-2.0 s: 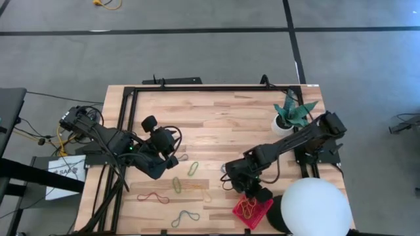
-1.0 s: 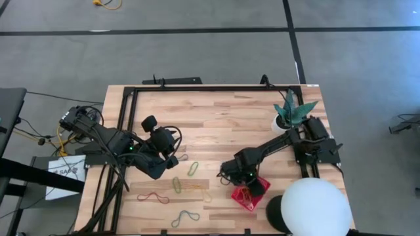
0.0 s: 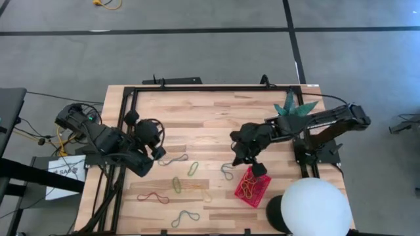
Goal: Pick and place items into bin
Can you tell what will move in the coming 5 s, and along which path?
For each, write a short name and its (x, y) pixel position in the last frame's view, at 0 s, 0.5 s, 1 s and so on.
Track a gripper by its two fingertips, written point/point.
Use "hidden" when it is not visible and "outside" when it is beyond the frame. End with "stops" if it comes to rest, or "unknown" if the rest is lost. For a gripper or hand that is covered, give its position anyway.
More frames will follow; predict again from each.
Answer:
gray rubber band: (228, 171) (228, 171) (228, 171) (228, 171) hidden hidden hidden hidden hidden hidden (250, 183)
robot's left gripper: (160, 123)/(164, 128) (159, 133)/(162, 137) (159, 135)/(162, 139) (159, 136)/(163, 140) (159, 136)/(163, 140) (160, 136)/(163, 140) stops
robot's right gripper: (234, 166)/(234, 166) (225, 172)/(223, 170) (224, 166)/(223, 163) (225, 168)/(224, 165) (222, 168)/(221, 164) (223, 170)/(222, 167) (220, 170)/(220, 170) (230, 157)/(230, 157) (250, 170)/(250, 170) (249, 151)/(249, 151) (248, 171)/(248, 171)

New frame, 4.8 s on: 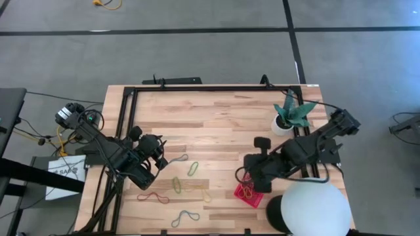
green rubber band: (193, 168) (193, 168) (193, 168) (193, 168) (193, 168) (193, 168) (193, 168) (193, 168) (197, 168) (219, 169) (242, 177)
robot's left gripper: (163, 136)/(166, 140) (163, 136)/(166, 140) (163, 136)/(166, 140) (162, 136)/(165, 140) (152, 128)/(156, 132) (181, 150)/(184, 154) (191, 162)/(194, 165) (190, 162)/(193, 165) (193, 163)/(193, 164) (220, 163)/(220, 163) (243, 178)/(243, 178)
robot's right gripper: (250, 165)/(250, 165) (249, 184)/(249, 184) (251, 187)/(250, 186) (245, 163)/(244, 160) (236, 140)/(235, 136) (230, 139)/(230, 136) (224, 136)/(223, 133) (214, 134)/(214, 131) (223, 147)/(222, 144) (238, 170)/(236, 167) (244, 176)/(241, 173)

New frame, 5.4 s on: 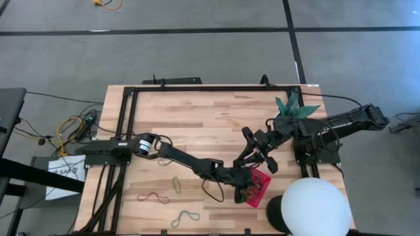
green rubber band: (177, 185) (177, 185) (177, 185) (177, 185) hidden hidden hidden hidden (200, 191) (237, 186) (251, 192)
robot's left gripper: (254, 184)/(254, 184) (247, 180)/(247, 184) (203, 156)/(204, 160) (177, 162)/(179, 166) (172, 172)/(174, 175) (175, 174)/(177, 177) (174, 175)/(176, 178) (175, 175)/(176, 177) (206, 179)/(206, 179) (241, 181)/(241, 181) (253, 187)/(253, 187)
robot's right gripper: (240, 164)/(238, 161) (241, 164)/(239, 161) (240, 161)/(238, 158) (238, 161)/(236, 158) (230, 163)/(229, 160) (228, 158)/(227, 155) (228, 158)/(227, 155) (228, 157)/(227, 155) (227, 155)/(225, 152) (233, 156)/(230, 153) (227, 142)/(225, 139)

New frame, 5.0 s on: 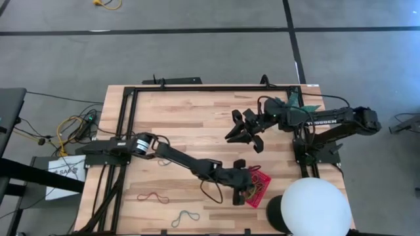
yellow rubber band: (199, 193) (199, 193) (199, 193) (199, 193) (199, 193) (199, 193) (199, 193) (199, 193) (211, 187) (234, 182) (249, 184)
robot's left gripper: (253, 187)/(253, 187) (248, 181)/(248, 185) (220, 172)/(221, 176) (181, 150)/(183, 154) (167, 143)/(170, 146) (172, 156)/(175, 158) stops
robot's right gripper: (227, 142)/(225, 139) (225, 140)/(224, 138) (227, 145)/(225, 142) (226, 156)/(225, 153) (213, 182)/(212, 179) (203, 186)/(202, 183) (202, 187)/(201, 184) (202, 186)/(201, 184) (207, 175)/(207, 175) (237, 166)/(237, 166) (252, 169)/(252, 169)

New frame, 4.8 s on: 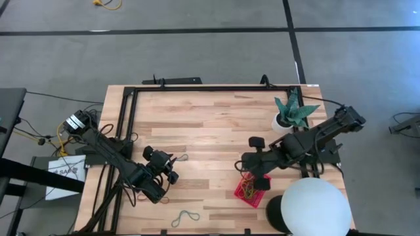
robot's right gripper: (245, 167)/(245, 167) (255, 174)/(255, 174) (255, 176)/(255, 173) (228, 183)/(227, 180) (200, 200)/(199, 197) (192, 215)/(191, 212) (188, 215)/(187, 212) (187, 214)/(186, 211) (187, 211)/(186, 208) (192, 209)/(192, 209) (217, 180)/(217, 180)

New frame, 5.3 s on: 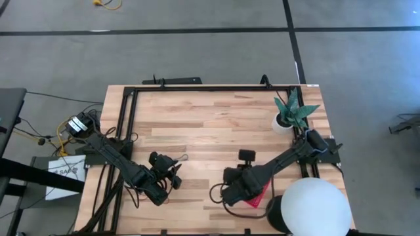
gray rubber band: (173, 160) (173, 160) (173, 160) (173, 160) (173, 160) (173, 160) (173, 160) (173, 160) (174, 160) (183, 165) (200, 176)
robot's left gripper: (178, 161)/(181, 164) (179, 161)/(181, 164) (179, 162)/(182, 164) (179, 162)/(182, 164) (179, 162)/(182, 164) (179, 162)/(182, 164) (175, 161)/(177, 164) (173, 158)/(175, 161) (172, 158)/(174, 160) (179, 164)/(179, 164) (208, 177)/(208, 177)
robot's right gripper: (241, 169)/(241, 169) (256, 177)/(256, 177) (257, 191)/(257, 191) (259, 197)/(259, 197) (248, 190)/(248, 189) (245, 184)/(244, 180) (225, 168)/(224, 164) (217, 157)/(216, 153) (215, 151)/(215, 147) (216, 152)/(216, 148) (218, 162)/(218, 158)

